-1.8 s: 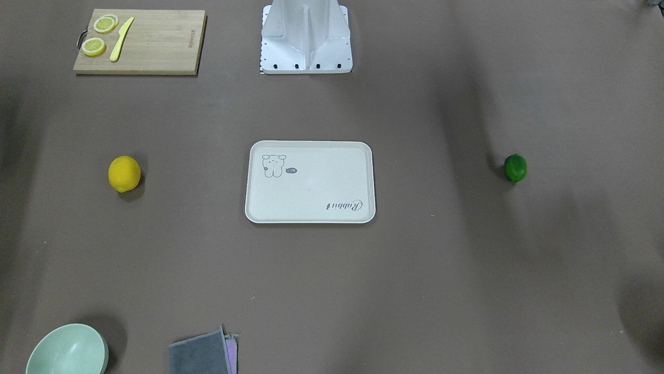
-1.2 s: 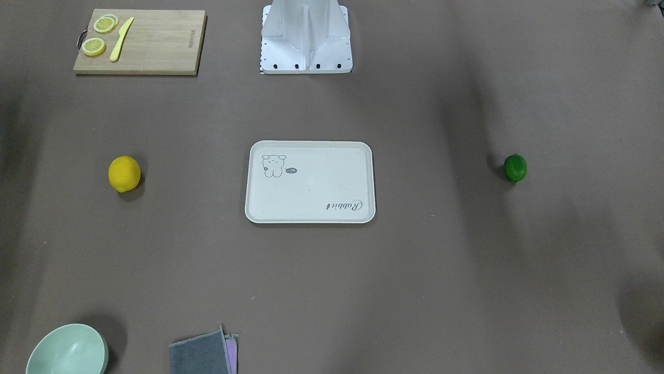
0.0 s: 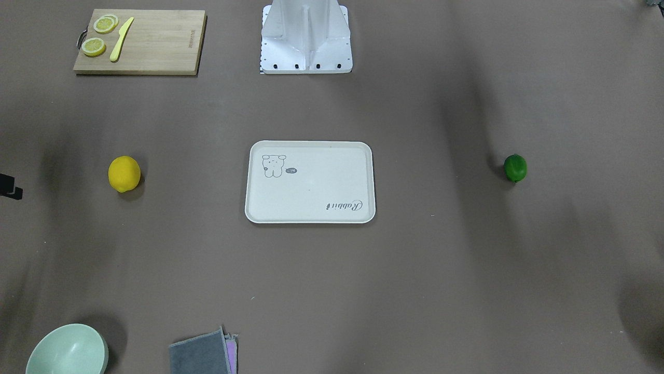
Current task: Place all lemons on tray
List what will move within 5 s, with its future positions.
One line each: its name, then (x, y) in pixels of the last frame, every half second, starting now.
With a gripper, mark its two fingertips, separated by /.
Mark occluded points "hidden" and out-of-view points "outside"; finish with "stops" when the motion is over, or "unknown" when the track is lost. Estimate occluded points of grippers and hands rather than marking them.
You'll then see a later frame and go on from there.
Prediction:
yellow lemon: (125, 173) (125, 173) (125, 173) (125, 173) (125, 173) (125, 173) (125, 173) (135, 178) (146, 182) (177, 182) (217, 182)
robot's left gripper: outside outside outside (653, 157)/(613, 154) (577, 168)/(541, 165) (531, 164)/(498, 162) (536, 167)/(502, 166) (536, 169)/(503, 168) (534, 170)/(501, 169) (527, 168)/(501, 167) (520, 155)/(502, 155)
robot's right gripper: (24, 198)/outside (76, 198)/(34, 207) (116, 192)/(76, 200) (131, 185)/(92, 193) (134, 179)/(97, 185) (144, 172)/(108, 179) (141, 169)/(107, 176) (136, 169)/(111, 174) (146, 172)/(121, 178) (190, 175)/(164, 183) (238, 174)/(212, 181)

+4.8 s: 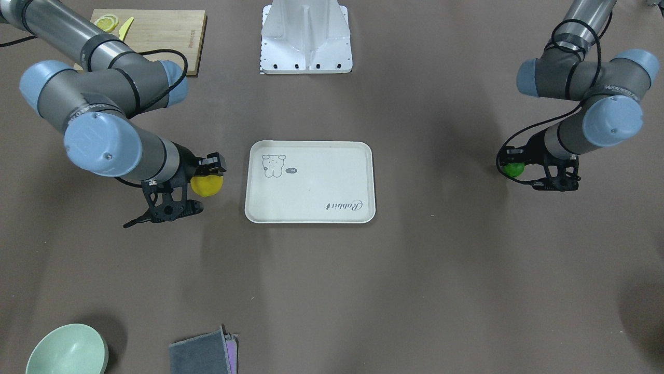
yellow lemon: (206, 180) (231, 184) (255, 188) (260, 188) (265, 188) stops
green lime: (514, 163) (505, 160) (493, 158) (450, 158) (406, 159) (370, 159) (335, 160) (338, 168) (341, 177) stops
robot's left gripper: (519, 163)/(501, 162) (517, 149)/(499, 148) (497, 158)/(478, 157) (458, 165)/(439, 164) (411, 156)/(392, 157) (374, 157)/(356, 158) (343, 158)/(324, 159) (349, 169)/(330, 170) (374, 178)/(341, 182) (452, 184)/(419, 192) (569, 170)/(525, 171)
robot's right gripper: (221, 171)/(195, 179) (253, 175)/(228, 182) (269, 180)/(245, 186) (279, 175)/(255, 181) (278, 177)/(249, 184) (262, 191)/(224, 199) (209, 183)/(173, 198) (136, 163)/(100, 184) (63, 154)/(23, 173) outside outside

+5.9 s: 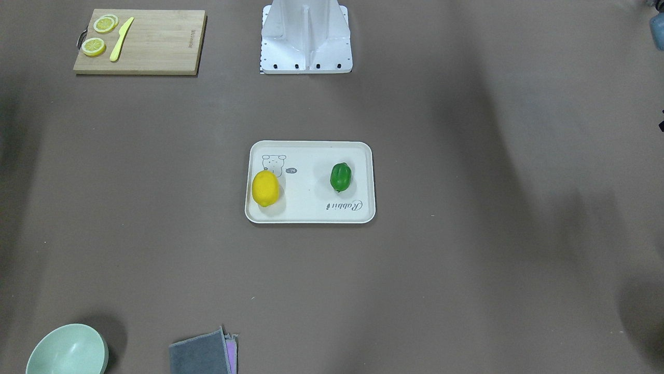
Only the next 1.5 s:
robot's left gripper: outside/(660, 129) outside outside outside/(661, 110)

